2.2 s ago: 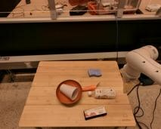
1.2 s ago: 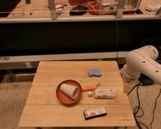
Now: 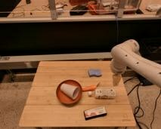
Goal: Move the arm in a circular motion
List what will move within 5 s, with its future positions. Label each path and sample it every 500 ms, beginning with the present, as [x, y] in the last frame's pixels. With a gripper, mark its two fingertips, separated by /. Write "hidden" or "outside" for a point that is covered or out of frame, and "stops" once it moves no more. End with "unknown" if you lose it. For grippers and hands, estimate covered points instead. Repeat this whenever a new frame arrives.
robot's right gripper: [113, 86]/[109, 69] [110, 82]/[106, 66] [108, 80]/[103, 64] [102, 76]/[98, 61] [98, 76]/[93, 61] [92, 78]/[86, 64] [89, 80]/[82, 65] [90, 82]/[83, 67] [94, 84]/[87, 68] [98, 87]/[92, 70] [104, 88]/[98, 71]

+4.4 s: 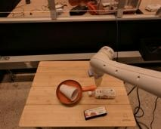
robot's right gripper: [97, 86]/[90, 70] [101, 88]/[95, 71] [107, 87]/[101, 71] [109, 86]/[105, 69] [111, 84]/[107, 68] [110, 81]/[107, 66] [102, 80]/[99, 65] [95, 80]/[92, 65] [92, 82]/[89, 67] [93, 84]/[90, 68] [99, 87]/[97, 71]

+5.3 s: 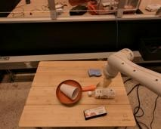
robot's right gripper: [103, 88]/[101, 71] [107, 85]/[106, 69] [109, 82]/[108, 66] [104, 79]/[103, 64] [97, 79]/[96, 64] [94, 84]/[92, 68] [98, 88]/[96, 71] [105, 87]/[104, 70] [108, 83]/[108, 67] [106, 80]/[106, 65] [102, 77]/[102, 63]

